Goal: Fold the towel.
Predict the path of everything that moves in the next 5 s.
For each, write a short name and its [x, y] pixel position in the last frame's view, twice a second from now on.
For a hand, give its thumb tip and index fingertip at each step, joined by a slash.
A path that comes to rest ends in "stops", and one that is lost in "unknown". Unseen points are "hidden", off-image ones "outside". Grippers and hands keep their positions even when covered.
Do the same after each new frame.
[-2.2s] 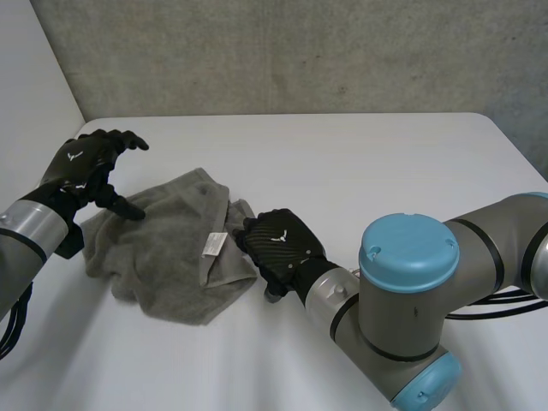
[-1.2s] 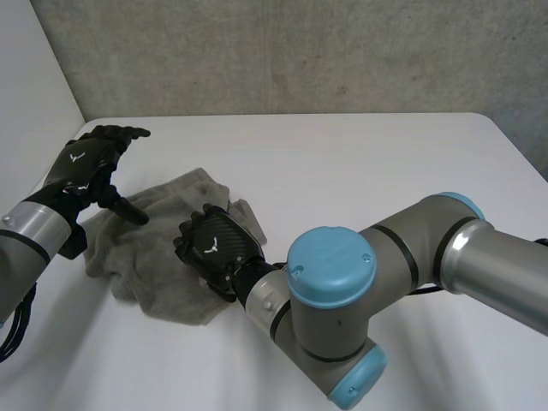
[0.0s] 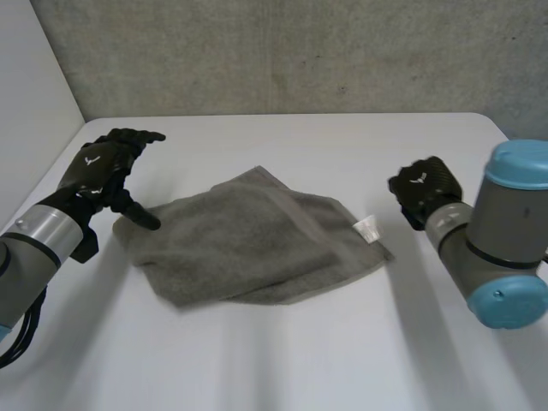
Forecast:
grey towel: [249, 241] [249, 241] [249, 241] [248, 242] [250, 241] [257, 228] [270, 103] [273, 227] [279, 256] [290, 249] [293, 235]
left robot hand: [158, 226]/[164, 138] [176, 265]/[190, 203] [192, 292]/[207, 259] [195, 297]/[211, 264] [196, 292]/[212, 262] [191, 260]/[206, 234] [161, 58]/[165, 34] [203, 180]/[222, 130] [205, 245]/[233, 167] [194, 284]/[220, 212] [204, 236]/[221, 189]
right robot hand: [409, 216]/[395, 193] [383, 248]/[360, 209] [355, 281]/[326, 232] [336, 278]/[314, 247] [333, 265]/[316, 247] [355, 225]/[342, 212] [396, 38]/[383, 17] [385, 183]/[371, 168] [383, 218]/[371, 197] [393, 206]/[382, 185] [396, 178]/[385, 157]

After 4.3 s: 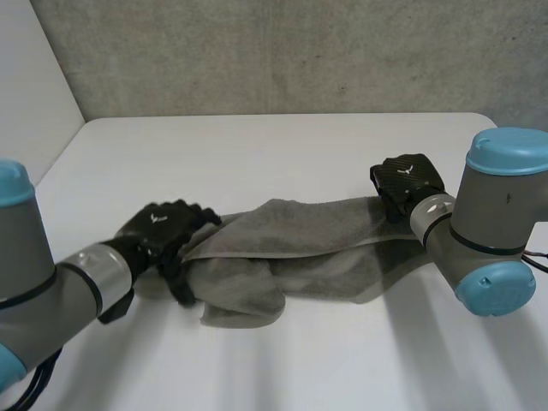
grey towel: [289, 254] [292, 240] [294, 227] [282, 179] [277, 160] [304, 221] [311, 226] [317, 232] [321, 235] stops
left robot hand: [190, 303]/[219, 222] [200, 255]/[220, 198] [210, 207]/[221, 175] [201, 123]/[209, 104] [182, 120]/[191, 101] [187, 246]/[197, 227] [191, 268]/[210, 231] [195, 289]/[223, 235] [197, 300]/[230, 238] [198, 293]/[227, 239] [200, 287]/[223, 241]
right robot hand: [391, 218]/[381, 197] [395, 189]/[384, 168] [398, 161]/[386, 140] [395, 136]/[381, 116] [393, 162]/[376, 145] [407, 222]/[391, 204] [418, 228]/[404, 210] [429, 234]/[417, 216] [435, 239]/[424, 221] [434, 243]/[423, 225] [432, 247]/[422, 229]

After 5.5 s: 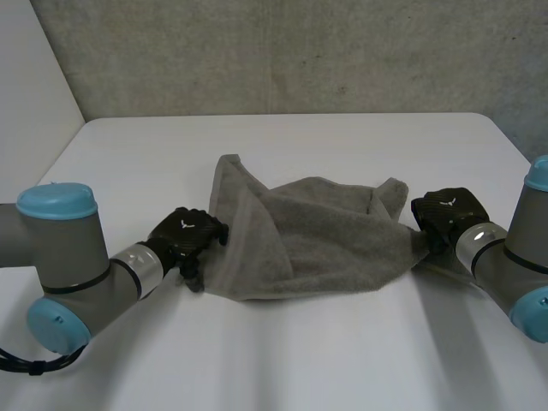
grey towel: [321, 235] [321, 235] [322, 235] [324, 235] [346, 234] [321, 132] [294, 175] [291, 211] [298, 225] [302, 227] [297, 223]
left robot hand: [197, 289]/[223, 243] [196, 292]/[219, 239] [202, 269]/[216, 241] [209, 254]/[218, 238] [204, 213]/[210, 196] [168, 68]/[175, 53] [157, 126]/[157, 110] [143, 193]/[142, 177] [144, 191]/[142, 174] [151, 176]/[149, 159] [154, 180]/[152, 164]
right robot hand: [432, 247]/[421, 229] [432, 248]/[420, 230] [431, 250]/[420, 232] [430, 255]/[416, 238] [461, 222]/[443, 205] [450, 45]/[433, 39] [404, 145]/[388, 131] [404, 215]/[388, 200] [436, 251]/[411, 214] [452, 312]/[423, 264] [448, 326]/[420, 284]

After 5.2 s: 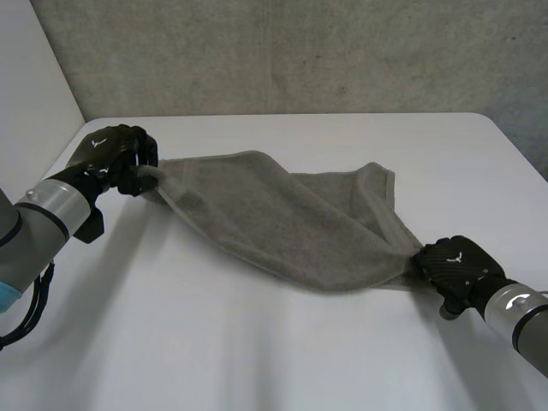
grey towel: [293, 221] [286, 215] [291, 198] [303, 199] [300, 167] [253, 57] [274, 190] [274, 217] [274, 161] [305, 144] [360, 147]
left robot hand: [155, 182]/[153, 166] [156, 183]/[154, 167] [139, 178]/[137, 162] [141, 169]/[141, 152] [147, 160]/[149, 144] outside [116, 177]/[113, 164] [71, 169]/[63, 155] [100, 83]/[97, 66] [63, 37]/[59, 23] [138, 115]/[143, 83]
right robot hand: [446, 314]/[419, 274] [437, 281]/[411, 255] [468, 206]/[450, 183] [459, 159]/[443, 137] [441, 113]/[427, 93] [440, 84]/[425, 62] [418, 220]/[403, 204] [460, 207]/[438, 189] [450, 79]/[435, 54] [419, 67]/[404, 45] [466, 48]/[448, 29]

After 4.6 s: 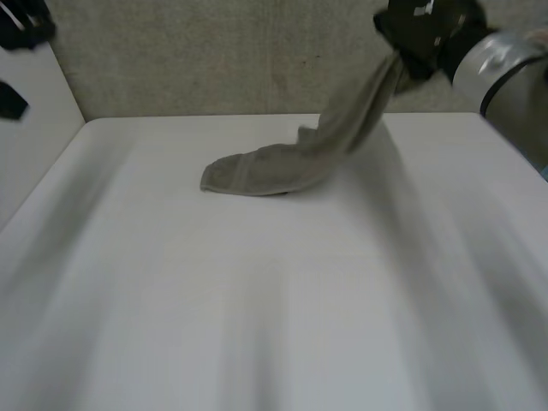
grey towel: [313, 143] [372, 148] [421, 167] [372, 213] [322, 220] [302, 129] [328, 130] [364, 158] [395, 187] [356, 226] [268, 128]
left robot hand: [51, 31]/[47, 17] [159, 135]/[166, 99] [258, 219]/[268, 182] [193, 175]/[196, 160] [163, 144]/[164, 130] outside outside outside [226, 223]/[235, 201] [195, 223]/[205, 211] outside
right robot hand: [413, 72]/[397, 51] [479, 42]/[461, 23] [528, 27]/[507, 9] [491, 139]/[471, 121] [437, 146]/[421, 129] [429, 34]/[412, 25] [444, 25]/[428, 14] [462, 48]/[447, 32] [477, 77]/[462, 59] [458, 185]/[436, 169] outside

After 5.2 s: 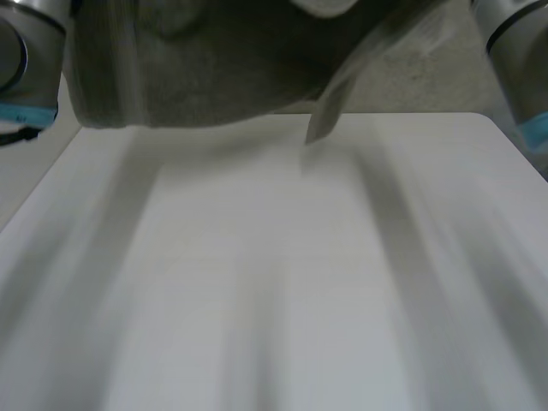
grey towel: [231, 51] [256, 143] [274, 201] [281, 207] [287, 152] [298, 236] [281, 102] [273, 104] [272, 195] [293, 227] [294, 218]
left robot hand: outside outside [154, 225]/[157, 213] [170, 257]/[178, 233] [97, 136]/[101, 117] [144, 188]/[152, 173] [119, 71]/[124, 54] [108, 89]/[113, 74] [105, 198]/[112, 186] [155, 184]/[164, 172] [167, 178]/[175, 163]
right robot hand: outside outside [428, 228]/[411, 204] [436, 226]/[420, 203] [505, 98]/[487, 68] [447, 188]/[426, 169] [450, 87]/[433, 62] [460, 106]/[439, 78] [474, 203]/[446, 176] [437, 207]/[418, 189] [419, 190]/[403, 173]

